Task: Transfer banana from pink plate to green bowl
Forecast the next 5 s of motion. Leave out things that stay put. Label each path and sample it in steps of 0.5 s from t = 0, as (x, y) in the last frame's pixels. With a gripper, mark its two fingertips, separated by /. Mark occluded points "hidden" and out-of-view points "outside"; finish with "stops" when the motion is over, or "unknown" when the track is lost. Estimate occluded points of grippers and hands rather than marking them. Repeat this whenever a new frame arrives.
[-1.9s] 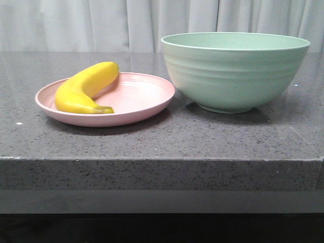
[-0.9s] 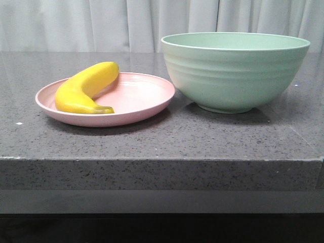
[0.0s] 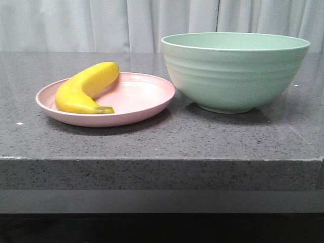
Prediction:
yellow banana: (86, 88) (86, 88) (86, 88) (86, 88) (86, 88) (86, 88) (89, 65) (92, 35) (119, 5) (148, 4) (167, 4)
left gripper: outside outside outside (0, 30)/(43, 32) (41, 71)/(90, 73) (57, 94)/(104, 98) (62, 70)/(106, 74) (68, 35)/(107, 38) outside outside outside

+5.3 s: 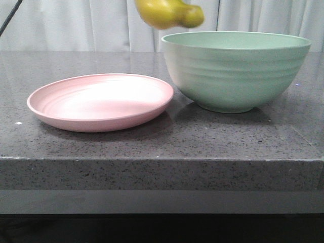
yellow banana: (168, 4) (174, 15) hidden (224, 31) (215, 47) (211, 50) stops

